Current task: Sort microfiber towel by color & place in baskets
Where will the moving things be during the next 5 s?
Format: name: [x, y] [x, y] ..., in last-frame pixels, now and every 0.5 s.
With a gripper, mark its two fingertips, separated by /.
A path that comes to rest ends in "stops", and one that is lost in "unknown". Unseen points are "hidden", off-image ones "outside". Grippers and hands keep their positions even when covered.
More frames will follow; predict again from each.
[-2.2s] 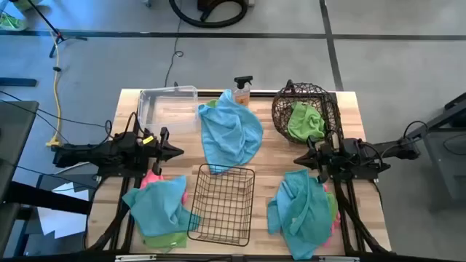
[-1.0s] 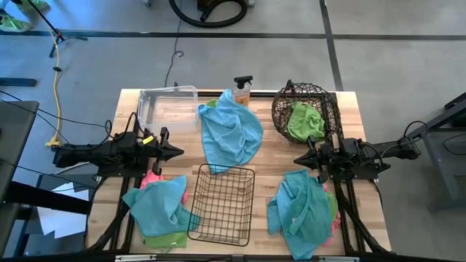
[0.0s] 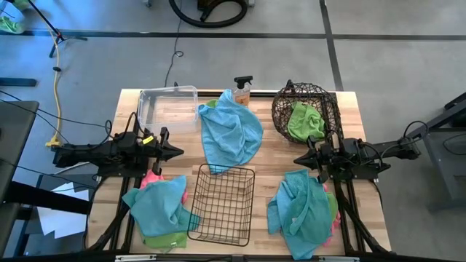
light blue microfiber towel: [225, 137] [225, 137] [225, 137] [225, 137] [225, 137] [225, 137] [225, 137] [225, 137] [225, 137] [226, 133] [230, 128]
robot's right gripper: [294, 162]/[294, 162] [294, 162]/[294, 162] [294, 162]/[294, 162] [294, 162]/[294, 162] [317, 130]/[317, 130] [292, 124]/[292, 123] [240, 116]/[248, 113] [228, 121]/[239, 119] [230, 127]/[241, 126] [235, 129]/[236, 129] [230, 106]/[230, 106]

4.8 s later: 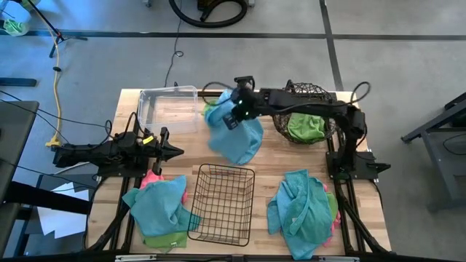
light blue microfiber towel: [228, 128] [232, 127] [242, 128] [252, 131] [255, 138] [253, 146] [253, 147] [245, 149] [239, 149] [238, 147] [240, 145]
robot's left gripper: [184, 153]/[184, 153] [184, 153]/[184, 153] [184, 153]/[184, 153] [177, 146]/[177, 146] [177, 139]/[177, 140] [205, 128]/[205, 133] [221, 136]/[219, 147] [229, 137]/[229, 150] [233, 132]/[232, 147] [243, 134]/[243, 148] [247, 138]/[247, 143]
robot's right gripper: [232, 114]/[232, 114] [231, 106]/[231, 106] [250, 117]/[250, 117] [264, 122]/[264, 122] [264, 123]/[264, 123] [265, 137]/[265, 137] [265, 137]/[265, 137] [252, 139]/[252, 139] [246, 139]/[246, 139] stops

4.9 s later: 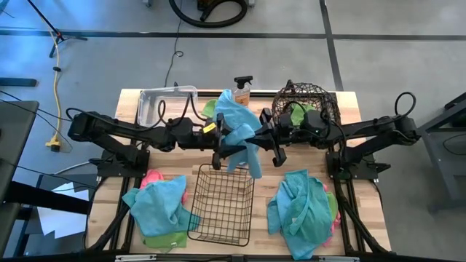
light blue microfiber towel: [241, 146] [235, 140] [202, 120] [171, 94] [164, 96] [167, 109] [169, 113] [172, 116] stops
robot's left gripper: [247, 136]/[247, 147] [242, 137]/[242, 137] [203, 111]/[203, 111] [164, 74]/[164, 74] [164, 81]/[164, 81] [168, 101]/[168, 101] [169, 116]/[169, 116] [172, 110]/[173, 110] [171, 102]/[177, 102] [169, 93]/[177, 94] [190, 90]/[195, 93]
robot's right gripper: [245, 138]/[245, 138] [250, 139]/[248, 133] [270, 127]/[269, 115] [274, 112]/[275, 101] [275, 107]/[276, 96] [274, 108]/[276, 97] [273, 111]/[275, 101] [272, 113]/[274, 105] [272, 113]/[274, 105] [272, 113]/[274, 105] [274, 109]/[275, 101]

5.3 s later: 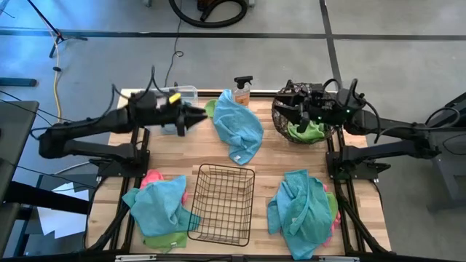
green microfiber towel: [229, 119] [229, 119] [229, 119] [229, 119] [229, 119] [229, 119] [229, 119] [229, 119] [230, 123] [234, 129] [237, 130]
robot's left gripper: [206, 112]/[208, 117] [207, 124]/[206, 134] [203, 119]/[203, 129] [191, 115]/[192, 125] [189, 111]/[190, 120] [187, 108]/[188, 117] [184, 106]/[186, 115] [182, 102]/[183, 111] [179, 98]/[181, 107] stops
robot's right gripper: [274, 106]/[275, 97] [266, 114]/[265, 104] [263, 121]/[263, 109] [248, 120]/[255, 113] [244, 127]/[253, 123] [234, 128]/[243, 124] [235, 126]/[244, 121] [239, 132]/[242, 129] [243, 120]/[243, 120] [241, 120]/[243, 118] [242, 135]/[246, 127]

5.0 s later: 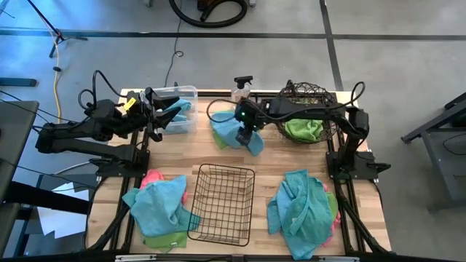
robot's left gripper: [180, 99]/[181, 107] [179, 97]/[181, 106] [179, 96]/[181, 104] [179, 96]/[181, 104] [181, 98]/[183, 107] [182, 100]/[184, 108] [182, 100]/[184, 108] [182, 100]/[184, 108] [182, 100]/[184, 108] [180, 95]/[182, 104] [207, 103]/[209, 115]
robot's right gripper: [240, 134]/[244, 126] [256, 140]/[262, 133] [255, 134]/[260, 126] [257, 130]/[258, 129] [259, 125]/[260, 124] [259, 159]/[262, 149] [263, 161]/[261, 149] [261, 159]/[260, 148] [261, 152]/[261, 152] [251, 118]/[251, 118] [240, 108]/[240, 108]

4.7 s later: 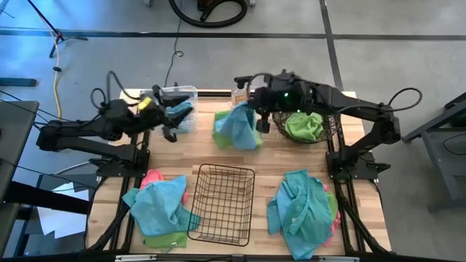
light blue microfiber towel: [238, 127] [232, 138] [233, 133] [233, 132] [235, 124] [194, 104] [178, 102] [168, 103] [167, 109] [169, 113] [170, 112]
robot's left gripper: [190, 98]/[194, 108] [218, 102]/[220, 116] [234, 117]/[230, 131] [243, 122]/[238, 136] [238, 120]/[238, 120] [194, 90]/[194, 90] [154, 72]/[154, 72] [165, 88]/[165, 88] [163, 108]/[163, 108] [171, 115]/[171, 115] [174, 113]/[178, 114]
robot's right gripper: [244, 105]/[244, 105] [240, 119]/[240, 119] [236, 118]/[236, 118] [233, 110]/[233, 110] [233, 100]/[233, 97] [252, 94]/[257, 78] [255, 93]/[261, 77] [257, 95]/[262, 80] [259, 99]/[264, 85] stops

